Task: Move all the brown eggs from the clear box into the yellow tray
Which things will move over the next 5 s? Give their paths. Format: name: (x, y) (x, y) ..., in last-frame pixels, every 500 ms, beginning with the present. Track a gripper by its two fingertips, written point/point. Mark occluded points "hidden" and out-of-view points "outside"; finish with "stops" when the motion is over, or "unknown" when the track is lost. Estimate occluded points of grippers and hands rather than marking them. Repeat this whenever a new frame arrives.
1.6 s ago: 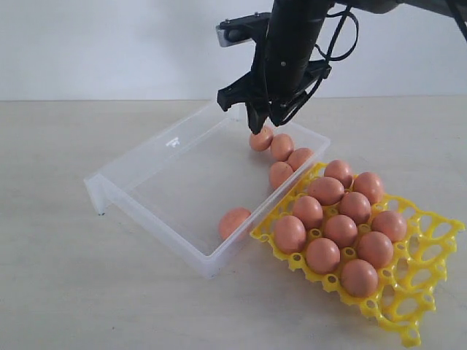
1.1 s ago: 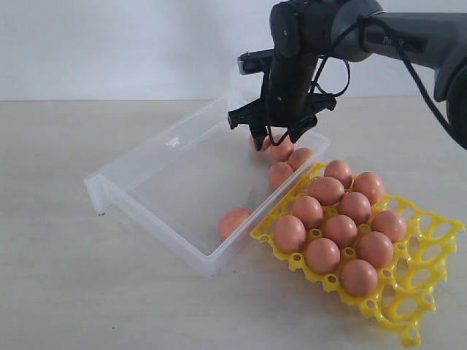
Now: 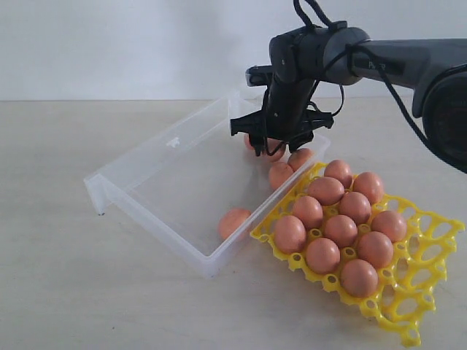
brown egg: (274, 148) (272, 137) (269, 126) hidden hidden hidden hidden (415, 113) (414, 172) (419, 193) (410, 193)
brown egg: (255, 139) (253, 137) (251, 136) (263, 144) (275, 151) (278, 153) stops
robot's right gripper: (259, 150)/(289, 148) (256, 154)/(282, 154) (258, 152)/(281, 150) (256, 132)/(283, 128) (425, 85)/(458, 90) outside outside (395, 125)/(403, 126) (401, 192)/(417, 192) (403, 184)/(421, 185) (388, 190)/(404, 194)

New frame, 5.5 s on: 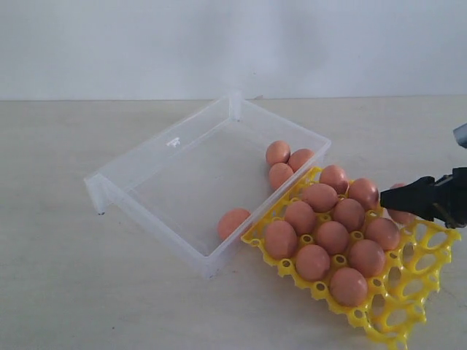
robot's right gripper: (381, 197)/(399, 201) (380, 174)/(396, 177) (317, 117)/(317, 117) (245, 76)/(246, 76) (274, 67)/(274, 66) (230, 155)/(231, 154) (186, 200)/(212, 185) (196, 198)/(232, 195) (192, 210)/(228, 207) (197, 195)/(220, 178) (210, 221)/(231, 202)

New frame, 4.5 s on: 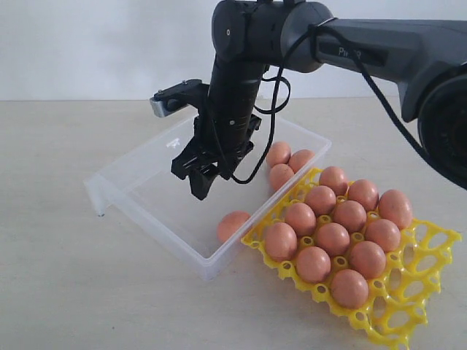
brown egg: (233, 227) (233, 227) (234, 226) (240, 222) hidden hidden hidden hidden (437, 154) (409, 233) hidden
robot's right gripper: (197, 196)/(220, 178) (210, 221)/(231, 202) (211, 223)/(232, 204) (240, 248)/(255, 227) (211, 197)/(230, 178) (214, 127)/(245, 120) outside outside (414, 146)/(425, 159) (379, 255)/(400, 236) outside

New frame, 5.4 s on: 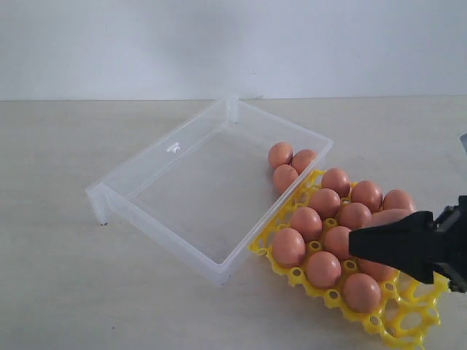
brown egg: (389, 230) (398, 274) hidden hidden (408, 31) (395, 82) (350, 235) (454, 224) (437, 280) (414, 318) (424, 313)
robot's right gripper: (355, 244)/(378, 243) (361, 288)/(385, 284) outside outside (392, 11)/(394, 34) (370, 76)/(378, 93) (322, 247)/(331, 246) (425, 241)/(451, 212) (415, 285)/(441, 257) (385, 348)/(405, 320) (401, 337)/(423, 311)

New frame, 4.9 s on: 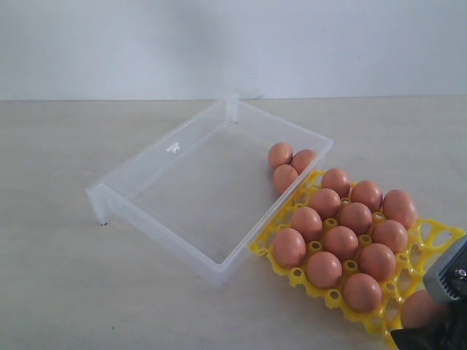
brown egg: (399, 209) (400, 208) (401, 208) (401, 208) (401, 208) (401, 208) (401, 208) (401, 208) (401, 208) (409, 213) (414, 217)
brown egg: (425, 313) (417, 314) (410, 314) (410, 314) (410, 314) (410, 314) (410, 314) (410, 314) (410, 314) (411, 321) (415, 326)
brown egg: (280, 155) (280, 155) (280, 155) (280, 155) (280, 155) (280, 155) (280, 155) (280, 155) (280, 155) (287, 159) (291, 158)
brown egg: (304, 162) (304, 162) (304, 162) (304, 162) (304, 162) (304, 162) (304, 162) (304, 162) (304, 162) (311, 163) (316, 165)
clear plastic box: (211, 188) (211, 188) (211, 188) (211, 188) (211, 188) (211, 188) (211, 188) (211, 188) (211, 188) (216, 189) (220, 191)
yellow egg tray: (361, 256) (363, 256) (365, 256) (365, 256) (365, 256) (365, 256) (365, 256) (365, 256) (365, 256) (369, 259) (373, 263)
robot's right gripper: (399, 338)/(420, 312) (401, 338)/(426, 307) (390, 249)/(422, 228) outside outside (423, 129)/(423, 129) (254, 114)/(254, 114) (257, 160)/(289, 149) (260, 174)/(295, 165) (260, 189)/(292, 182) (271, 199)/(293, 191)

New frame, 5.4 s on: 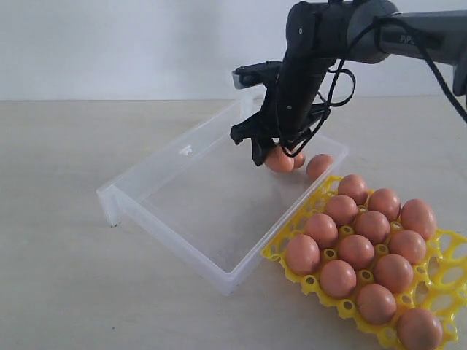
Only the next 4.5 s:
brown egg: (278, 158) (249, 109) (359, 133) (448, 208) (456, 248) (456, 265) (447, 275) (439, 282) (439, 284) (438, 294)
robot's right gripper: (257, 162)/(278, 155) (221, 99)/(242, 95) (328, 58)/(357, 63) (418, 185)/(450, 189) (423, 223)/(454, 218) (421, 242)/(451, 236) (410, 257)/(438, 252) (404, 259)/(432, 252) (403, 258)/(437, 250) (400, 256)/(449, 246)

